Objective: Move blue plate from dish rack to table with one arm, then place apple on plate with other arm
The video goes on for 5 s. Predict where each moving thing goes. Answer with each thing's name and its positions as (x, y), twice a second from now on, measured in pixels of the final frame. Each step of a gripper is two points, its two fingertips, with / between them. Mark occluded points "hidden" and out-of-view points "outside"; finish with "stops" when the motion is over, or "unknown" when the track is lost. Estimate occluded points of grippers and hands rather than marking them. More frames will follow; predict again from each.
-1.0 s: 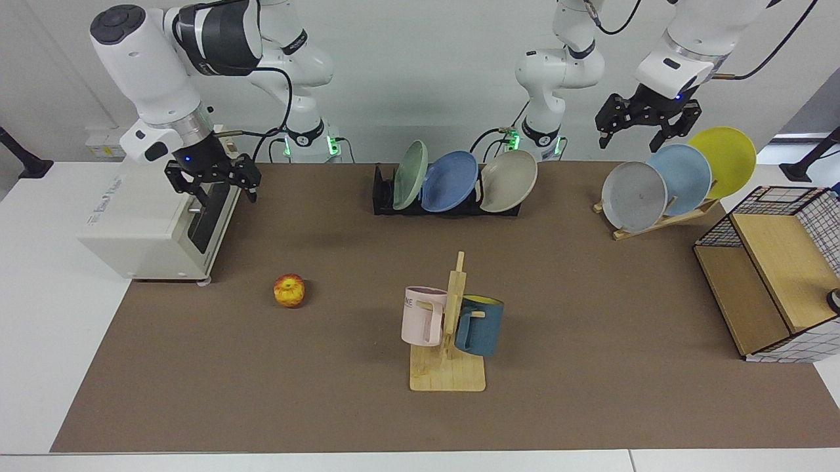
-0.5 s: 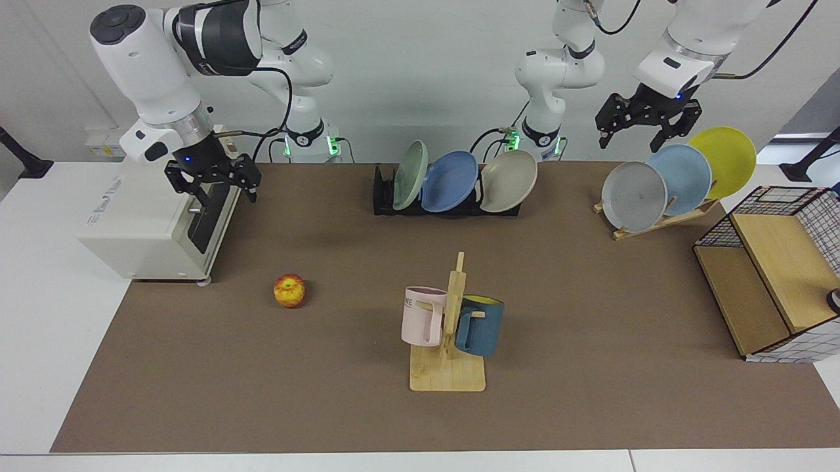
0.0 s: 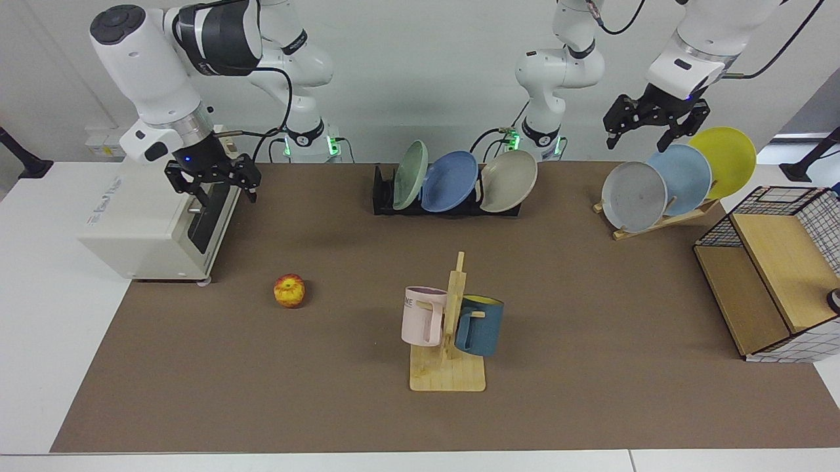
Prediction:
blue plate: (449, 181) (449, 181) (449, 181) (449, 181) (449, 181) (449, 180) (453, 178) (481, 189) (495, 225) (473, 248) (449, 257)
red-yellow apple: (289, 290) (289, 290) (289, 290) (289, 290) (289, 290) (289, 290) (289, 290) (289, 293) (289, 293) (268, 280) (270, 278)
robot's left gripper: (611, 147)/(658, 149) (610, 146)/(657, 148) (559, 146)/(602, 152) (485, 160)/(519, 173) (457, 171)/(487, 181) (454, 173)/(471, 177) (468, 166)/(473, 167) (497, 178)/(503, 179) (517, 225)/(521, 227) (492, 247)/(496, 249) (462, 248)/(473, 254)
robot's right gripper: (209, 204)/(253, 201) (209, 204)/(253, 201) (205, 205)/(249, 202) (225, 246)/(267, 243) (263, 291)/(303, 285) (270, 304)/(307, 299) (273, 302)/(310, 297) (279, 303)/(305, 299) (279, 306)/(307, 302) (255, 290)/(286, 286) (260, 289)/(290, 284)

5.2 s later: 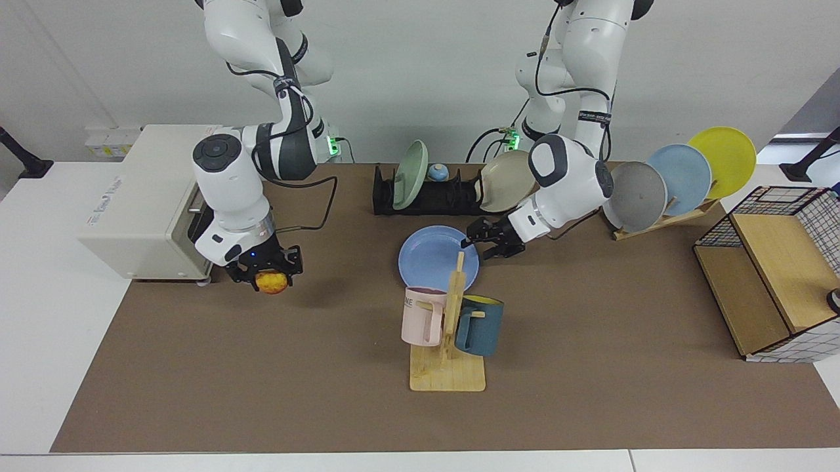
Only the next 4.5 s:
red-yellow apple: (272, 278) (313, 271) (383, 256) (432, 252) (441, 255) stops
robot's left gripper: (462, 247)/(481, 257) (488, 243)/(523, 254) (514, 202)/(556, 210) (523, 189)/(566, 194) (547, 194)/(590, 195) (559, 186)/(602, 187) (593, 176)/(639, 180) (594, 183)/(642, 188) (590, 173)/(639, 179) (592, 158)/(639, 163)
robot's right gripper: (260, 289)/(290, 284) (302, 282)/(331, 279) (380, 262)/(408, 262) (424, 263)/(449, 264) (430, 265)/(454, 266) (424, 262)/(457, 264) (385, 263)/(422, 266) (283, 227)/(325, 226) (216, 197)/(262, 193) (212, 196)/(259, 192)

